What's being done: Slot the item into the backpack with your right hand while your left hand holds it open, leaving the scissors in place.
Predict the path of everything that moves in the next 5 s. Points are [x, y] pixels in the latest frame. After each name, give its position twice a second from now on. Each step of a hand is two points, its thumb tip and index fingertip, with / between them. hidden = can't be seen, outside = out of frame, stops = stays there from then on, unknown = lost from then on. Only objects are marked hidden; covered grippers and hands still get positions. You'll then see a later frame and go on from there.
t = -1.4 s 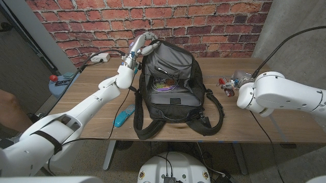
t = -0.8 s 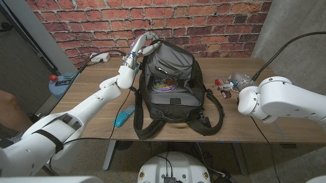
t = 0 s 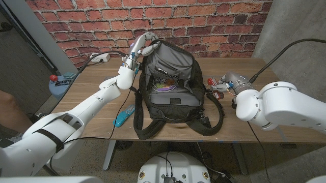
small red box: [215, 88] [212, 91] [208, 94] [204, 96] [201, 96] [198, 96] [193, 94] [188, 93] [184, 93] [182, 92] [180, 92]
left robot hand: [158, 45]/[157, 39] [158, 45]/[157, 39] [158, 46]/[157, 40] [157, 45]/[156, 39] [155, 43]/[154, 37] [153, 41]/[152, 35] [152, 41]/[151, 34] [151, 41]/[150, 34] [150, 41]/[149, 34] stops
right robot hand: [211, 88]/[207, 90] [208, 91]/[203, 91] [204, 94]/[200, 93] [200, 95]/[196, 93] [197, 95]/[194, 93] [195, 95]/[191, 93] [189, 93]/[186, 91] [185, 92]/[182, 90] [182, 91]/[178, 90] [180, 90]/[177, 90] [179, 89]/[176, 89]

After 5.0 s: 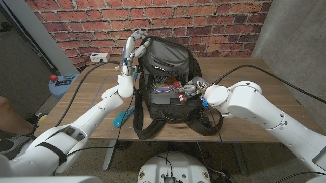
small red box: [180, 92] [179, 92] [177, 92] [176, 92] stops
robot's right hand: [178, 93] [176, 92] [175, 92] [175, 92] [174, 91] [173, 90] [172, 90] [172, 91] [174, 90] [175, 88] [178, 88]

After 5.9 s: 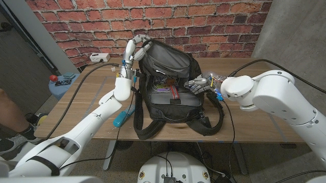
left robot hand: [150, 45]/[151, 39] [151, 45]/[152, 40] [156, 48]/[157, 43] [159, 51]/[161, 46] [161, 55]/[164, 50] [162, 60]/[166, 56] [162, 63]/[166, 61] [163, 66]/[167, 64] [163, 69]/[168, 67] [163, 70]/[168, 67] [161, 67]/[167, 64]
right robot hand: [185, 84]/[184, 86] [192, 83]/[191, 84] [198, 81]/[198, 82] [203, 78]/[201, 79] [204, 76]/[202, 77] [206, 74]/[203, 75] [207, 74]/[204, 75] stops

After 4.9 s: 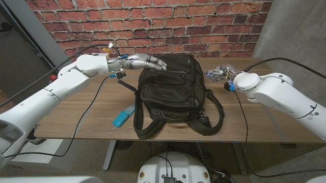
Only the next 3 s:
left robot hand: [161, 68]/[167, 66] [162, 63]/[166, 60] [163, 60]/[166, 57] [163, 58]/[167, 55] [162, 56]/[166, 54] [159, 55]/[163, 52] [158, 54]/[160, 49]
right robot hand: [207, 72]/[204, 73] [208, 70]/[205, 71] [210, 69]/[207, 69] [212, 68]/[208, 68] [214, 68]/[210, 68] [216, 69]/[213, 68] [219, 69]/[215, 67]

